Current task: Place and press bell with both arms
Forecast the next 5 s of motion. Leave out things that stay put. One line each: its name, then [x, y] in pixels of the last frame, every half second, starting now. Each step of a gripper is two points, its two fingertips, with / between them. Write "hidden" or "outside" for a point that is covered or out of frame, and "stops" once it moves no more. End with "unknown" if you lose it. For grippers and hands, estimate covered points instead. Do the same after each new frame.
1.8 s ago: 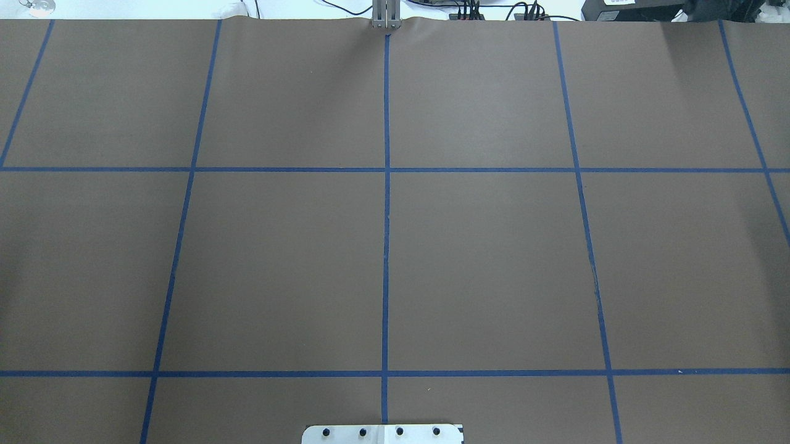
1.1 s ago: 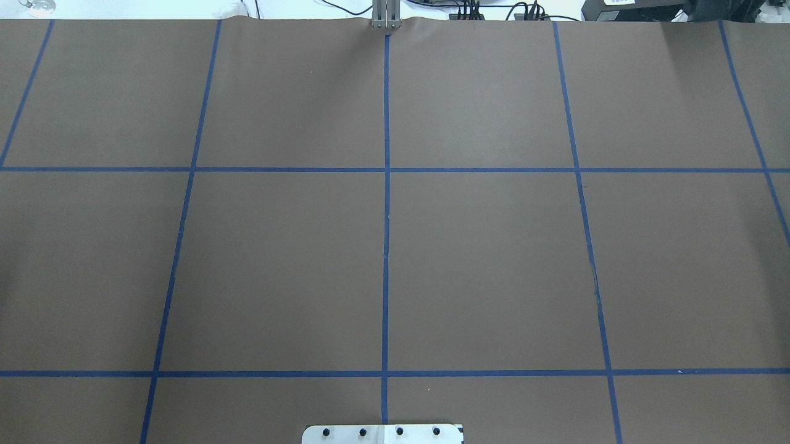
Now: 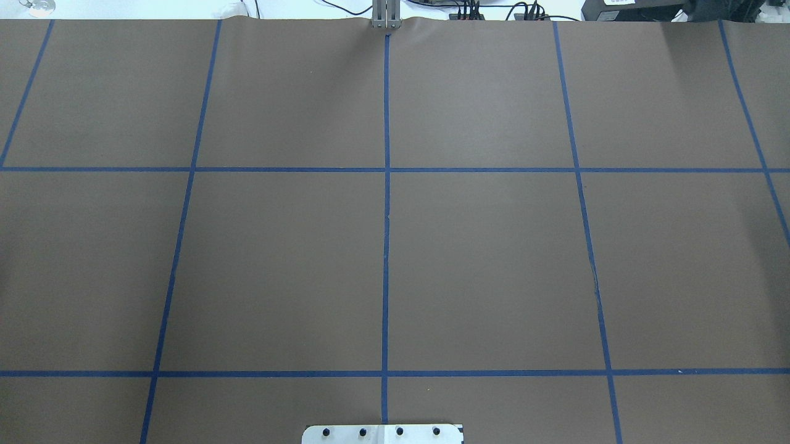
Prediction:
light blue bell: hidden hidden hidden hidden hidden hidden hidden hidden hidden [14, 150] [159, 148]
robot's left gripper: outside outside outside outside outside outside outside outside outside [28, 123]/[53, 139] [157, 116]/[184, 130]

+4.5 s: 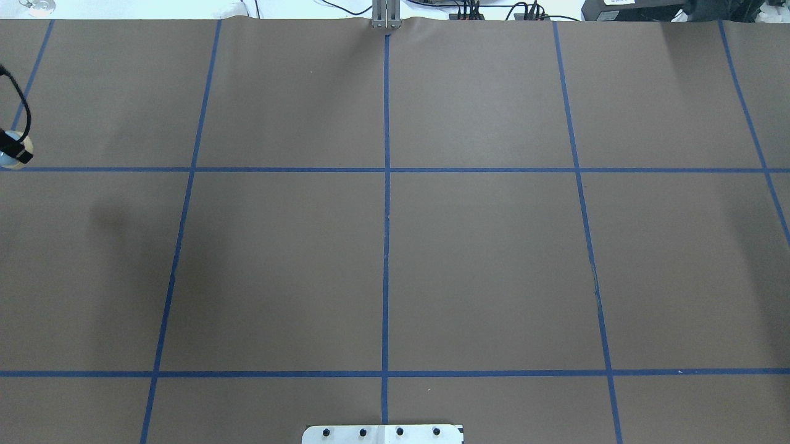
light blue bell: [14, 150] [162, 148] [257, 147] hidden hidden hidden hidden hidden [381, 227] stops
robot's left gripper: [29, 122]/[54, 138] [159, 116]/[186, 130] [290, 156]/[320, 166] [362, 199]/[393, 208] [376, 222]/[407, 232] [372, 220]/[402, 229] [369, 221]/[399, 230] [363, 207]/[404, 220] [345, 147]/[389, 162] [265, 78]/[310, 101] [84, 83]/[135, 105]
robot's right gripper: outside outside outside outside outside outside outside outside outside outside [746, 128]/[787, 119]

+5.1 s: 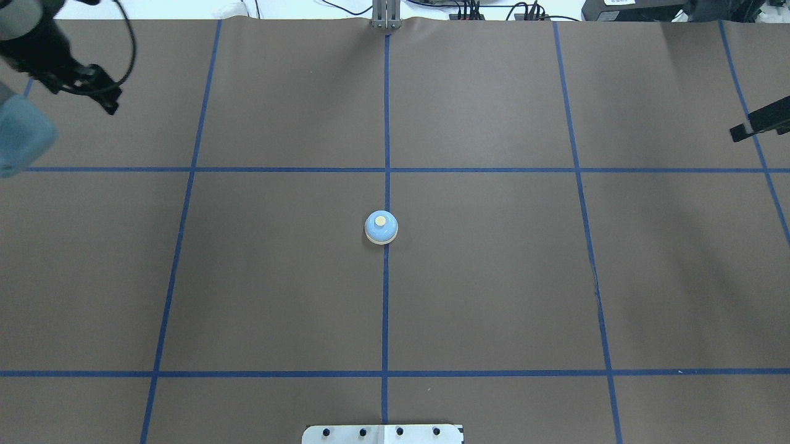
robot's left gripper: [62, 90]/[114, 110] outside outside outside stops
robot's right gripper: [730, 130]/[771, 121] [561, 156]/[607, 152] [462, 195]/[514, 192] [376, 224]/[424, 223] [370, 231]/[378, 230] [378, 233]/[378, 233] [379, 224]/[379, 224] [384, 218]/[384, 218] [383, 220]/[383, 220] [384, 222]/[384, 222] [376, 218]/[377, 218]

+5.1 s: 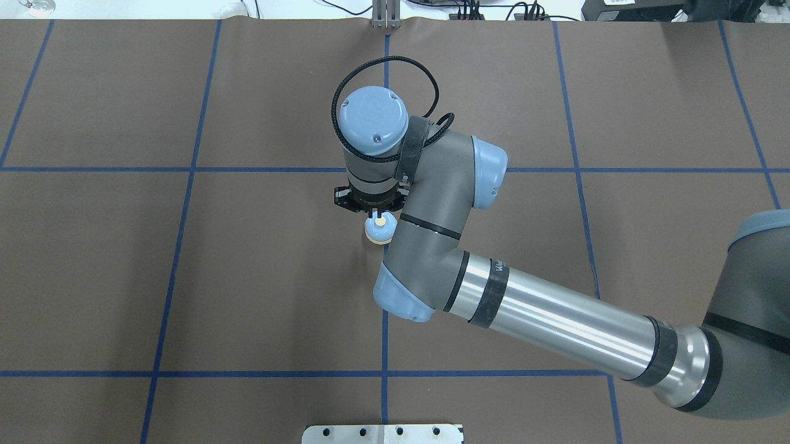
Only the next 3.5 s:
robot's right gripper: [375, 215]/[379, 215] [411, 169]/[446, 167] [558, 129]/[603, 116] [723, 126]/[767, 107] outside outside outside outside

